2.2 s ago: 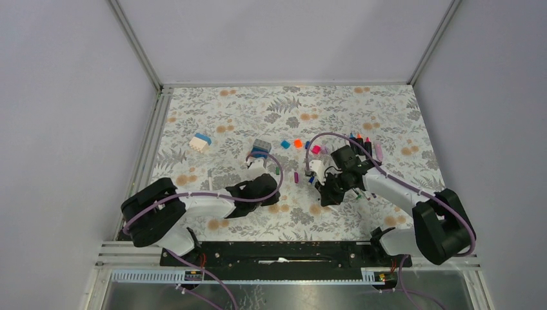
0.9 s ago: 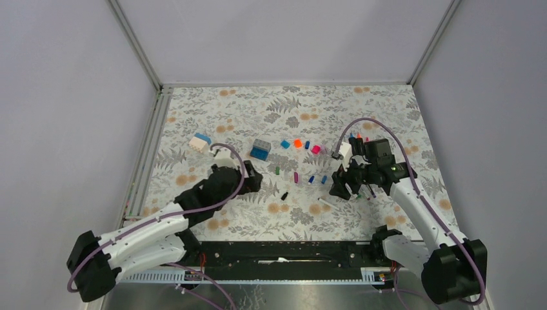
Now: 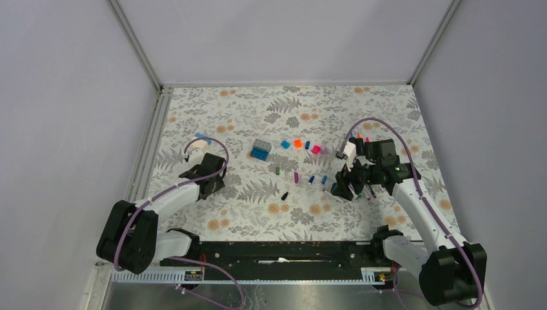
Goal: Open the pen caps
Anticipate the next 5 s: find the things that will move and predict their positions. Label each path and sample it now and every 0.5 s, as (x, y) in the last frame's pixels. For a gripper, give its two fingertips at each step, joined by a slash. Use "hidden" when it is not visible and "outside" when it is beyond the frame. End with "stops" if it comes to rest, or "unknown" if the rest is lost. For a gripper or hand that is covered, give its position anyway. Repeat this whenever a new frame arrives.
white pen with grey cap: hidden hidden hidden (275, 169) (309, 163) (315, 163) (320, 164) (322, 165) stops
grey pen cap: hidden hidden hidden (276, 154) (309, 148) (315, 150) (320, 153) (322, 154) (322, 153) (322, 153) hidden
robot's left gripper: (205, 190)/(215, 184) (214, 185)/(215, 184) (230, 182)/(231, 181) (280, 171)/(281, 171) (311, 162)/(312, 163) (322, 161)/(322, 162) (313, 154)/(325, 162) (313, 146)/(324, 152) (327, 154)/(328, 155) (327, 152)/(328, 153) (331, 153)/(332, 154)
robot's right gripper: (332, 192)/(339, 179) (332, 192)/(339, 179) (331, 194)/(337, 181) (322, 190)/(325, 176) (317, 182)/(316, 174) (316, 176)/(316, 174) (316, 179)/(316, 178) (317, 184)/(317, 183) (317, 185)/(317, 184) (317, 184)/(317, 183) (322, 178)/(320, 172)

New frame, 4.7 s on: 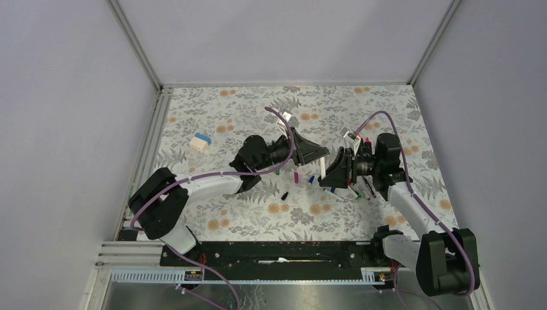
white pen with grey cap: (323, 165) (324, 172) (326, 176) (333, 173) hidden (349, 196) stops
robot's left gripper: (328, 150)/(328, 150) (332, 154)/(333, 155) (294, 66)/(295, 66) (278, 121)/(279, 121) (293, 193)/(295, 194) (292, 201)/(294, 201) (294, 200)/(296, 200) (295, 200)/(297, 200) (297, 201)/(299, 201) (294, 200)/(300, 201) (289, 190)/(300, 193)
robot's right gripper: (319, 183)/(318, 178) (321, 174)/(321, 173) (319, 183)/(318, 182) (330, 174)/(330, 172) (336, 194)/(337, 192) (346, 196)/(348, 194) (348, 200)/(350, 197) (347, 202)/(351, 197) (348, 196)/(353, 190) (347, 196)/(353, 189) (347, 195)/(357, 185)

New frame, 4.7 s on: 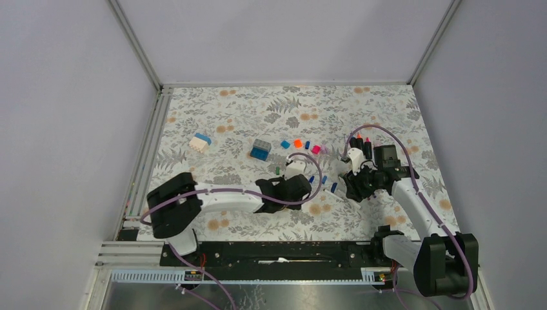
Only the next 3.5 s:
robot's left gripper: (294, 198)/(300, 200) (265, 178)/(290, 183) (224, 162)/(248, 160) (222, 148)/(247, 148) (220, 147)/(245, 147) (221, 144)/(246, 144) (219, 141)/(244, 141) (214, 143)/(239, 142)
robot's right gripper: (347, 196)/(354, 188) (346, 193)/(361, 180) (357, 170)/(378, 161) (365, 150)/(390, 147) (367, 149)/(391, 146) (368, 146)/(393, 146) (367, 143)/(391, 144) (367, 141)/(390, 142)

